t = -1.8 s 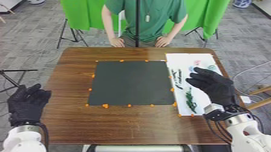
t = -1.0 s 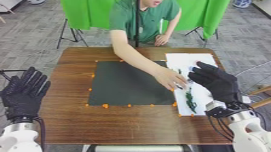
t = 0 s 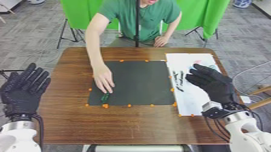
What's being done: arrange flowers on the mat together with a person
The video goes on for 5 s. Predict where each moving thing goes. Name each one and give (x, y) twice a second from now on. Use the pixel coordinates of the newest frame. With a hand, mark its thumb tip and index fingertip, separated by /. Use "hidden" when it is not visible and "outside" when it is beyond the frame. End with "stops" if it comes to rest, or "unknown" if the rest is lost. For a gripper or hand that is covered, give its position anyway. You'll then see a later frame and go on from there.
olive branched sprig with buds: hidden hidden (221, 99) (221, 99) (221, 99) (221, 99) (216, 98) (190, 90) (165, 83) (140, 82) (121, 91)
left robot hand: (15, 73)/(34, 64) (13, 74)/(32, 64) (12, 74)/(30, 65) (10, 75)/(30, 66) (9, 76)/(30, 67) (10, 77)/(30, 67) (13, 77)/(32, 68) (19, 77)/(37, 69) (24, 78)/(43, 71) (31, 78)/(50, 72) (39, 78)/(57, 73)
right robot hand: (198, 76)/(194, 65) (205, 84)/(207, 73) (213, 90)/(219, 79) (220, 90)/(230, 79) (225, 92)/(237, 80) (224, 98)/(235, 90) (219, 102)/(227, 96) (195, 95)/(203, 89) (171, 87)/(178, 81) (148, 85)/(153, 79) (128, 92)/(132, 85)
human hand on the left: (113, 86)/(111, 92) (113, 86)/(108, 93) (112, 83)/(106, 88) (114, 61)/(109, 65) (116, 43)/(110, 47) stops
human hand on the right: (156, 39)/(154, 46) (156, 39)/(154, 46) (156, 39)/(154, 46) (154, 40)/(153, 46) (153, 41)/(152, 47) (152, 44)/(151, 48) stops

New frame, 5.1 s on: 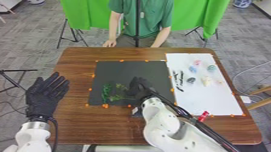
olive branched sprig with buds: (120, 93) (121, 93) (122, 93) (124, 92) (126, 92) stops
left robot hand: (40, 78)/(57, 73) (38, 79)/(55, 73) (37, 80)/(54, 74) (40, 80)/(56, 75) (42, 81)/(58, 75) (43, 81)/(59, 75) (41, 81)/(56, 76) (37, 80)/(53, 74) (29, 78)/(47, 71) (15, 75)/(33, 67) (10, 77)/(29, 68)
right robot hand: (127, 94)/(131, 86) (131, 98)/(136, 90) (132, 101)/(138, 92) (131, 101)/(135, 91) (129, 101)/(132, 90) (124, 102)/(130, 91) (121, 102)/(131, 91) (135, 94)/(138, 83) (159, 80)/(152, 70) (183, 66)/(179, 54) (193, 62)/(189, 48)
human hand on the right: (152, 46)/(151, 49) (152, 46)/(151, 49) (152, 46)/(151, 49) (152, 46)/(151, 49) (152, 46)/(151, 49) (152, 46)/(151, 49) (152, 46)/(151, 49) (154, 41)/(153, 46) (156, 35)/(155, 41) stops

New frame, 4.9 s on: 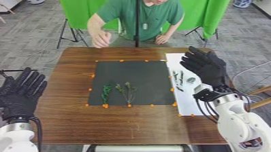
dark green forked sprig: (178, 81) (178, 77) (171, 77) (149, 89) stops
right robot hand: (193, 62)/(189, 48) (193, 63)/(189, 49) (194, 64)/(189, 51) (194, 64)/(190, 52) (194, 66)/(190, 53) (190, 71)/(188, 58) (186, 81)/(185, 68) (191, 80)/(189, 68) (190, 82)/(188, 73) (184, 82)/(182, 75) (153, 76)/(150, 69)
human hand on the left: (109, 39)/(107, 45) (144, 57)/(144, 62) (167, 74)/(168, 78) (147, 82)/(145, 87) (143, 65)/(139, 69) (135, 45)/(133, 49) (130, 34)/(129, 37) stops

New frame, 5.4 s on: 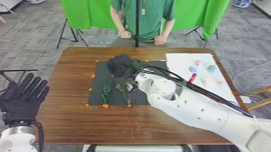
white flower: (206, 81) (206, 81) (206, 81) (206, 81) (206, 81) (206, 81) (206, 81) hidden hidden (206, 81) (192, 79)
left robot hand: (13, 82)/(31, 74) (23, 78)/(40, 71) (33, 73)/(50, 68) (35, 73)/(51, 67) (36, 73)/(52, 68) (32, 75)/(49, 70) (20, 78)/(41, 72) (11, 77)/(33, 71) (8, 79)/(31, 72) stops
right robot hand: (112, 75)/(108, 68) (102, 79)/(98, 73) (93, 83)/(89, 77) (94, 85)/(90, 79) (95, 86)/(91, 80) (97, 86)/(93, 78) (110, 76)/(106, 66) (160, 52)/(157, 36) (192, 56)/(191, 41) (205, 66)/(205, 50) (205, 68)/(205, 52)
human hand on the left: (130, 34)/(129, 37) (130, 34)/(129, 37) (130, 34)/(129, 37) (130, 34)/(129, 37) (130, 34)/(129, 37) (130, 34)/(129, 37) (129, 33)/(129, 37) (129, 32)/(128, 36) (128, 42)/(128, 46) (166, 67)/(169, 69) (186, 79)/(191, 78)

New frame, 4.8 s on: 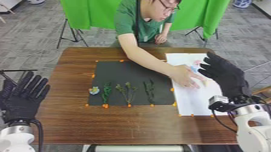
white flower: (206, 81) (171, 75) (139, 72) (118, 75) (110, 77) stops
left robot hand: (8, 79)/(31, 72) (10, 80)/(33, 72) (12, 80)/(35, 73) (12, 81)/(34, 73) (12, 81)/(33, 73) (13, 81)/(34, 73) (17, 83)/(36, 75) (19, 83)/(38, 76) (21, 84)/(40, 77) (22, 84)/(41, 78) (25, 83)/(44, 76)
right robot hand: (207, 69)/(207, 53) (202, 67)/(201, 52) (198, 66)/(196, 51) (198, 67)/(195, 52) (199, 68)/(197, 54) (201, 74)/(206, 62) (212, 81)/(219, 67) (215, 83)/(217, 72) (213, 82)/(215, 73) (212, 81)/(213, 75) (162, 71)/(163, 64)
human hand on the left: (199, 81)/(206, 79) (167, 74)/(170, 76) (138, 69)/(137, 74) (117, 72)/(114, 77) (117, 46)/(115, 51) (129, 38)/(129, 42) stops

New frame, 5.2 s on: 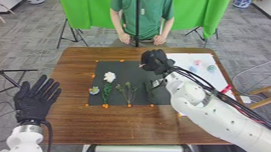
small peach flower: (142, 65) (132, 73) (122, 81) (120, 84) (120, 85) (124, 87) stops
left robot hand: (26, 82)/(45, 76) (30, 83)/(48, 76) (34, 83)/(52, 77) (32, 83)/(50, 76) (32, 83)/(50, 76) (32, 84)/(50, 77) (24, 79)/(43, 72) (14, 68)/(34, 61) (9, 67)/(30, 60) (7, 69)/(28, 61) (4, 71)/(26, 63)
right robot hand: (143, 67)/(142, 60) (133, 75)/(132, 68) (123, 82)/(122, 75) (122, 85)/(119, 77) (120, 82)/(121, 74) (119, 80)/(121, 71) (137, 60)/(135, 49) (174, 54)/(176, 39) (185, 56)/(188, 39) (188, 58)/(192, 41) (191, 60)/(196, 43)
human hand on the left: (129, 38)/(128, 43) (129, 38)/(128, 43) (129, 38)/(128, 43) (129, 38)/(128, 43) (129, 38)/(128, 43) (129, 38)/(128, 43) (129, 38)/(128, 43) (129, 38)/(128, 43) (147, 45)/(148, 50) (169, 53)/(172, 59) (191, 61)/(196, 68)

